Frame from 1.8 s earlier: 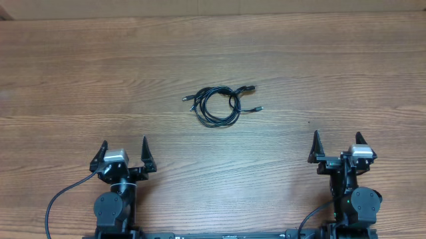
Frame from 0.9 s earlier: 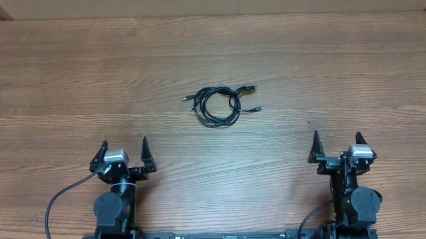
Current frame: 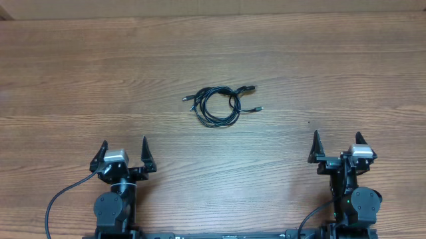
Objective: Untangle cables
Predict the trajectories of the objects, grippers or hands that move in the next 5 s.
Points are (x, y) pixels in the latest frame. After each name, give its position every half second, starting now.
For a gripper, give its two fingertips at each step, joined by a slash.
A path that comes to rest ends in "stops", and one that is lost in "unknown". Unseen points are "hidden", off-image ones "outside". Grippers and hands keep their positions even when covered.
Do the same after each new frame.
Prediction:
robot's left gripper: (107, 142)/(143, 138) (107, 142)/(143, 138) (107, 142)/(143, 138) (107, 142)/(143, 138) (114, 141)/(149, 139) (105, 134)/(144, 132) (146, 68)/(185, 73) (190, 94)/(221, 93) (188, 119)/(217, 114) (201, 124)/(210, 123) (224, 102)/(225, 102)
robot's right gripper: (317, 132)/(355, 133) (317, 132)/(355, 133) (317, 132)/(355, 133) (314, 132)/(350, 133) (302, 137)/(330, 133) (312, 125)/(342, 125) (309, 109)/(335, 104) (304, 124)/(329, 127) (309, 129)/(337, 138) (322, 136)/(324, 136) (325, 135)/(328, 135)

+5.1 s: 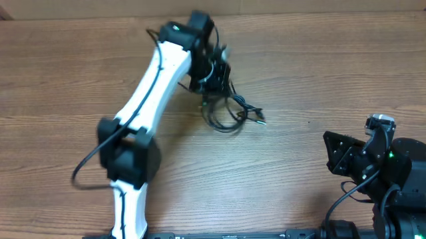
black cable with silver plug: (227, 108) (234, 91) (243, 79) (245, 75) (248, 70) (250, 67) (246, 71) (240, 74) stops
black cable with large plug: (224, 108) (232, 92) (240, 79) (242, 75) (244, 70) (246, 67) (242, 71) (238, 74) stops
thin black cable: (224, 112) (229, 97) (236, 86) (237, 81) (239, 77) (241, 74) (237, 79) (232, 81) stops
robot's left gripper: (231, 88)/(231, 88) (241, 68)/(241, 68) (242, 60)/(242, 60) (244, 55)/(244, 55) (245, 56)/(246, 56) (248, 41)/(248, 41) (247, 50)/(247, 50) (248, 51)/(248, 51) (247, 51)/(247, 51) stops
robot's right gripper: (326, 134)/(328, 134) (299, 121)/(325, 118) (282, 106)/(300, 107) (252, 109)/(252, 109) (265, 97)/(265, 97) (277, 97)/(277, 97) (317, 44)/(317, 44) (311, 57)/(315, 57) (282, 70)/(285, 71) (277, 70)/(291, 80) (279, 69)/(290, 80)

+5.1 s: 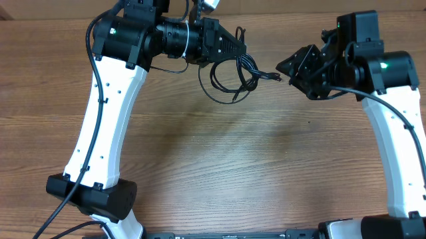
black cable with silver plug: (240, 72) (239, 72) (237, 72) (242, 72) (285, 76) (202, 74) (139, 62) (207, 51) (196, 63) (185, 75) (185, 76)
black cable with large plug: (237, 72) (235, 72) (234, 72) (238, 74) (265, 68) (194, 69) (136, 60) (191, 49) (183, 58) (175, 67) (177, 69)
thin black cable: (232, 78) (230, 78) (228, 78) (234, 81) (277, 80) (197, 80) (137, 67) (203, 52) (192, 61) (181, 71) (181, 73)
robot's left gripper: (245, 49)/(245, 49) (244, 49)/(245, 49) (244, 49)/(245, 49) (239, 51)/(239, 51) (229, 47)/(229, 47) (180, 37)/(180, 37) (132, 39)/(133, 39) (166, 22)/(166, 22) (181, 23)/(181, 23) (186, 24)/(186, 24) (188, 25)/(188, 25)
robot's right gripper: (278, 68)/(288, 79) (278, 65)/(288, 76) (273, 74)/(274, 74) (278, 63)/(278, 63) (312, 65)/(312, 65) (318, 75)/(318, 75) (300, 67)/(330, 71) (285, 70)/(318, 75) (264, 86)/(292, 73) (224, 112)/(230, 93) (209, 109)/(216, 92)

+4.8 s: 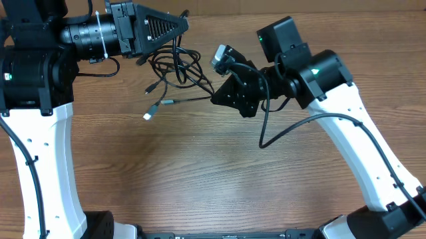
black cable with silver plug: (180, 75) (193, 78) (202, 79) (202, 76) (226, 62) (318, 50) (319, 78) (232, 101) (212, 106) stops
black cable with large plug: (172, 68) (184, 71) (194, 73) (193, 69) (201, 57) (168, 66) (93, 111) (163, 129) (186, 153) (186, 157) (186, 157)
thin black cable: (176, 71) (188, 75) (197, 77) (198, 75) (226, 64) (336, 64) (332, 102) (222, 129) (200, 138) stops
robot's left gripper: (186, 24)/(186, 24) (188, 25)/(188, 25) (188, 25)/(188, 25) (189, 28)/(189, 28) (160, 26)/(160, 26) (61, 38)/(61, 38) (101, 38)/(101, 38) (147, 25)/(153, 24) (141, 43)/(181, 39) (107, 59)/(154, 52) (107, 69)/(154, 62)
robot's right gripper: (213, 99)/(213, 99) (211, 108)/(224, 85) (222, 81)/(242, 54) (212, 66)/(215, 61) (274, 44)/(274, 44) (407, 33)/(407, 33) (297, 45)/(297, 45) (247, 66)/(257, 61) (245, 74)/(276, 58) (208, 80)/(234, 78) (185, 94)/(209, 103)

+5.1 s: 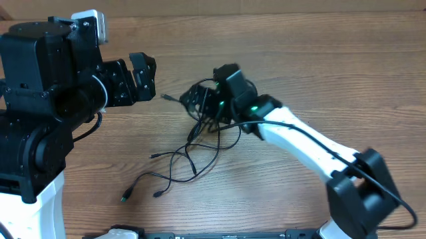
black cable with silver plug: (210, 108) (205, 111) (197, 102) (209, 83) (282, 76) (368, 96) (346, 63) (356, 30) (415, 83) (399, 80) (380, 82)
black cable with large plug: (186, 157) (184, 159) (183, 159) (183, 159) (185, 162) (189, 170) (191, 172) stops
thin black cable: (199, 139) (197, 140) (196, 140) (198, 140) (204, 144) (218, 161) (228, 170) (234, 175) stops
robot's left gripper: (107, 70)/(154, 63) (106, 75)/(153, 70) (101, 75)/(149, 70) (93, 80)/(141, 73) (88, 79)/(136, 72) (88, 77)/(136, 71) (92, 78)/(140, 71) (92, 78)/(141, 72) (101, 78)/(148, 75) (101, 87)/(148, 85) (101, 82)/(149, 81)
robot's right gripper: (182, 101)/(206, 110) (194, 115)/(206, 120) (191, 103)/(191, 103) (200, 50)/(200, 50) outside outside outside outside outside outside (406, 4)/(406, 4)

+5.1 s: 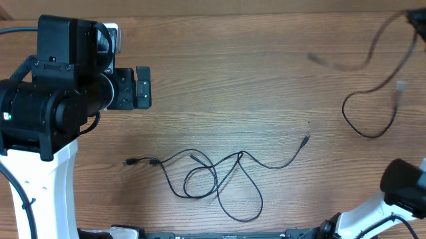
black cable with silver plug: (376, 83) (383, 110) (372, 117) (364, 109) (358, 97) (351, 85) (374, 94) (375, 113) (353, 131) (335, 119) (341, 116)
robot's left gripper: (101, 83)/(149, 82) (101, 84)/(149, 84) (101, 85)/(149, 85) (102, 87)/(149, 87) (102, 88)/(149, 88) (102, 84)/(150, 84) (103, 85)/(149, 86) (103, 72)/(150, 72) (104, 74)/(151, 75) (108, 86)/(153, 87) (108, 86)/(153, 88)
robot's right gripper: (413, 17)/(413, 17) outside (375, 99)/(376, 99) (363, 80)/(363, 80) (351, 53)/(351, 53) (340, 37)/(340, 37) (402, 48)/(402, 48) (424, 131)/(424, 131) (368, 143)/(368, 143) (316, 89)/(316, 89) (326, 103)/(326, 103)

